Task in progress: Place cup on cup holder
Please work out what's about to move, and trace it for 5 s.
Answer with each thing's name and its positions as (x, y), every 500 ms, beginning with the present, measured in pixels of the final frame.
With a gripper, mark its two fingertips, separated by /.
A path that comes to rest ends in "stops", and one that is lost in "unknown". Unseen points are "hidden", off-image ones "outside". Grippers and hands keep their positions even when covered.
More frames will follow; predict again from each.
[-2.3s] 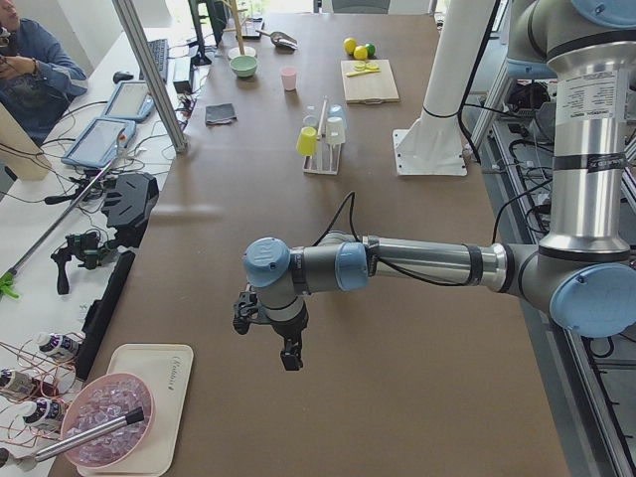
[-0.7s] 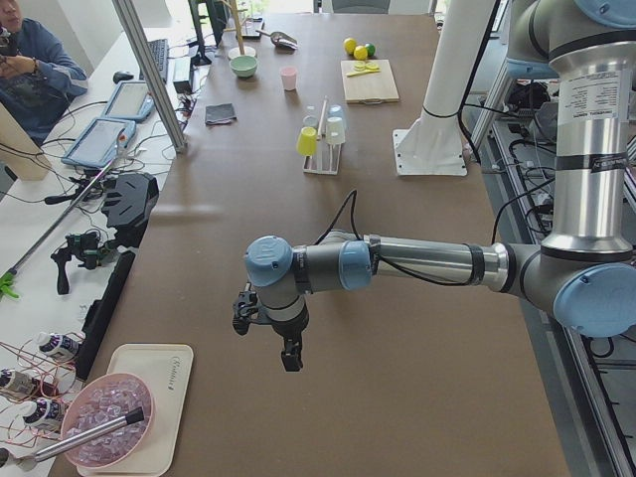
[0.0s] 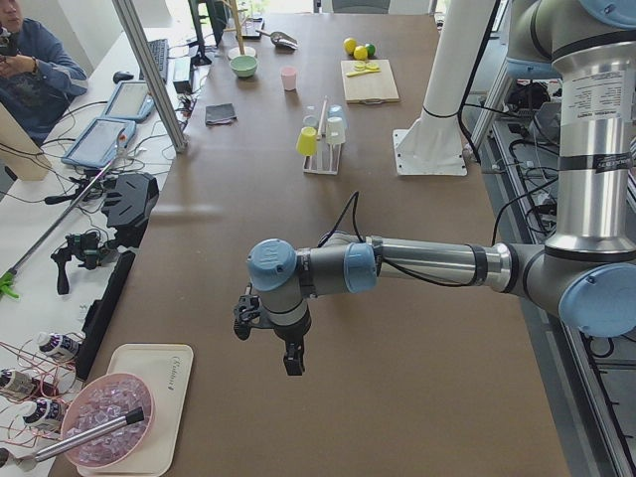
robot's left gripper: (300, 369)/(303, 332) (301, 373)/(302, 335) (298, 369)/(300, 331) (297, 366)/(299, 328) (296, 359)/(298, 322) (292, 331)/(299, 297) (281, 293)/(292, 265) (280, 252)/(295, 232) (282, 257)/(299, 238) (295, 256)/(311, 237) (304, 254)/(319, 235)
robot's right gripper: (317, 8)/(319, 0) (317, 8)/outside (316, 7)/outside (312, 4)/outside (304, 7)/outside (295, 14)/(296, 4) (290, 27)/(289, 16) (277, 32)/(276, 22) (268, 45)/(267, 36) (265, 61)/(263, 53) (261, 71)/(258, 62)

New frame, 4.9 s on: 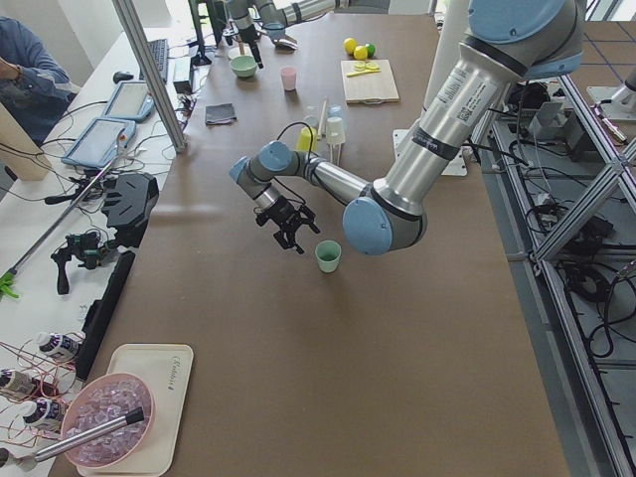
green cup: (328, 256) (328, 256) (328, 256) (328, 257) (329, 257) (329, 258) (329, 259) (328, 259) (316, 256) (305, 239) (306, 208)
robot's left gripper: (304, 253)/(319, 235) (306, 259)/(323, 242) (312, 260)/(329, 244) (323, 263)/(340, 247) (321, 268)/(340, 253) (321, 270)/(340, 255) (324, 270)/(341, 257) (325, 270)/(341, 259) (312, 270)/(327, 260) (290, 258)/(307, 248) (291, 233)/(308, 224)
robot's right gripper: (261, 70)/(258, 61) (264, 81)/(260, 71) (272, 81)/(268, 72) (278, 83)/(273, 73) (279, 85)/(274, 76) (280, 89)/(274, 79) (281, 91)/(275, 81) (282, 90)/(275, 81) (284, 91)/(276, 81) stops

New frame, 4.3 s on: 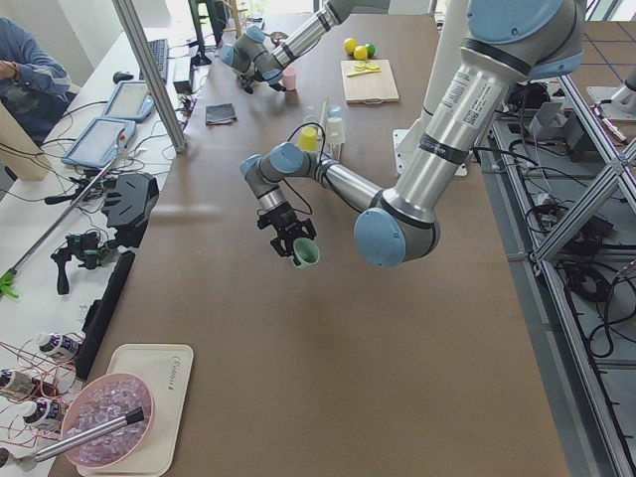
green cup: (305, 253) (306, 223) (306, 193) (313, 158) (323, 126) (334, 118) (338, 117) (335, 114) (331, 113) stops
pink cup: (288, 79) (288, 79) (288, 79) (288, 79) (288, 79) (286, 76) (282, 72) (274, 64) (266, 57) (264, 60) (261, 66)
robot's left gripper: (300, 265)/(315, 255) (287, 249)/(305, 241) (296, 208)/(311, 196) (296, 166)/(312, 156) (315, 138)/(330, 129) (330, 126)/(344, 118) (332, 128)/(343, 120) (329, 124)/(340, 115) (321, 122)/(332, 114) (320, 125)/(331, 116) (321, 128)/(331, 118)
robot's right gripper: (285, 91)/(277, 81) (287, 91)/(279, 82) (288, 90)/(281, 81) (290, 89)/(282, 80) (291, 89)/(283, 80) (292, 88)/(286, 82) (288, 85)/(282, 78) (275, 74)/(269, 68) (268, 69)/(262, 64) (264, 73)/(258, 67) (256, 78)/(250, 72)

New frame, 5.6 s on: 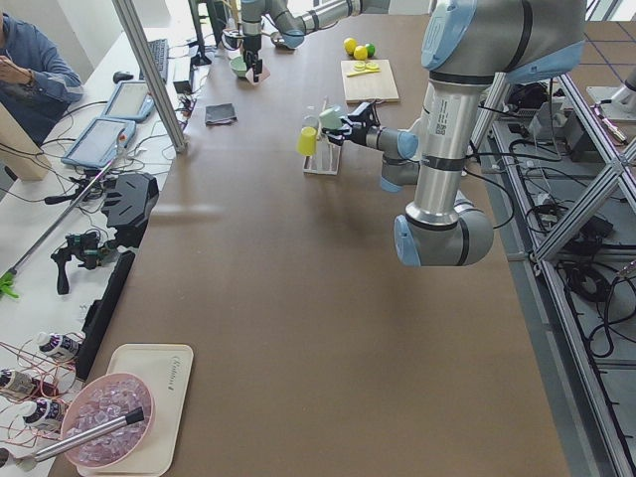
green cup: (332, 119) (331, 130) (331, 141) (331, 143) (331, 143) hidden hidden hidden (333, 142) stops
pink cup: (257, 74) (258, 77) (258, 80) (267, 79) (276, 79) (284, 84) (291, 88) (297, 94) (303, 100) (306, 101) (309, 101)
robot's left gripper: (322, 130)/(333, 120) (323, 132)/(334, 121) (324, 134)/(337, 121) (325, 133)/(339, 119) (326, 127)/(341, 112) (315, 132)/(332, 119) (282, 151)/(301, 141) (260, 194)/(279, 180) (254, 254)/(264, 228) (254, 318)/(250, 284) (263, 338)/(261, 302)
robot's right gripper: (255, 84)/(249, 78) (257, 93)/(250, 87) (255, 87)/(247, 83) (265, 84)/(254, 82) (277, 78)/(265, 77) (291, 76)/(276, 77) (296, 86)/(281, 87) (296, 95)/(282, 96) (303, 101)/(289, 103) (309, 102)/(294, 104) (310, 102)/(295, 105)

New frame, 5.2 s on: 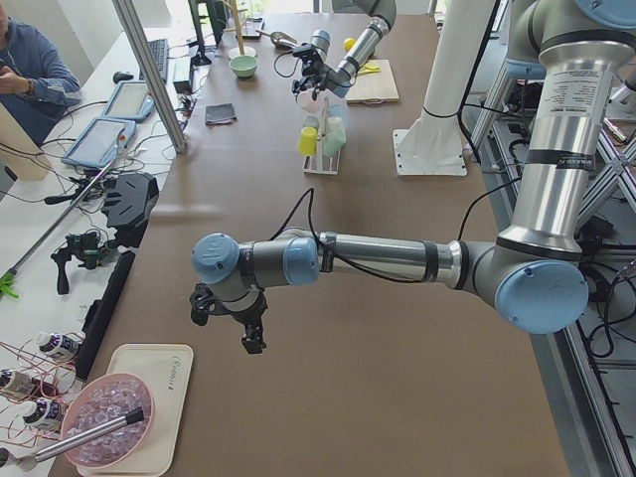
robot's left gripper: (262, 346)/(264, 310) (256, 358)/(264, 323) (261, 360)/(268, 325) stops
robot's right gripper: (311, 101)/(296, 104) (313, 100)/(298, 103) (314, 100)/(299, 103) (314, 99)/(299, 102) (314, 99)/(299, 102) (317, 96)/(297, 99) (315, 90)/(293, 94) (287, 81)/(268, 81) (259, 77)/(246, 73) (257, 75)/(250, 67) (272, 70)/(268, 61)

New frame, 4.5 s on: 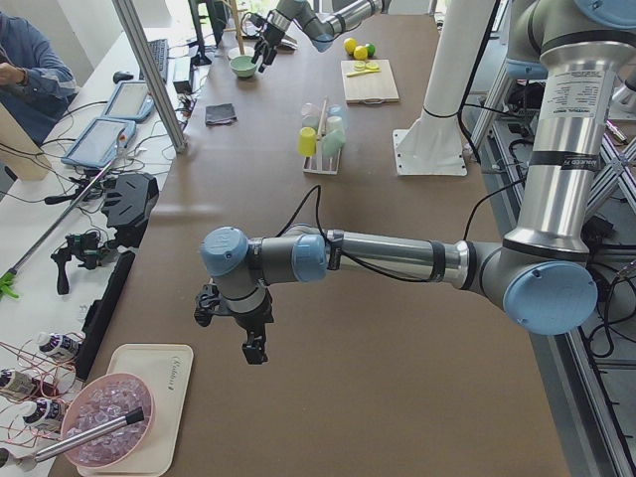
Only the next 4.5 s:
robot's right gripper: (258, 75)/(251, 66) (273, 69)/(269, 61) (294, 53)/(292, 44) (306, 35)/(305, 24) (313, 18)/(313, 6) (318, 16)/(320, 7) stops

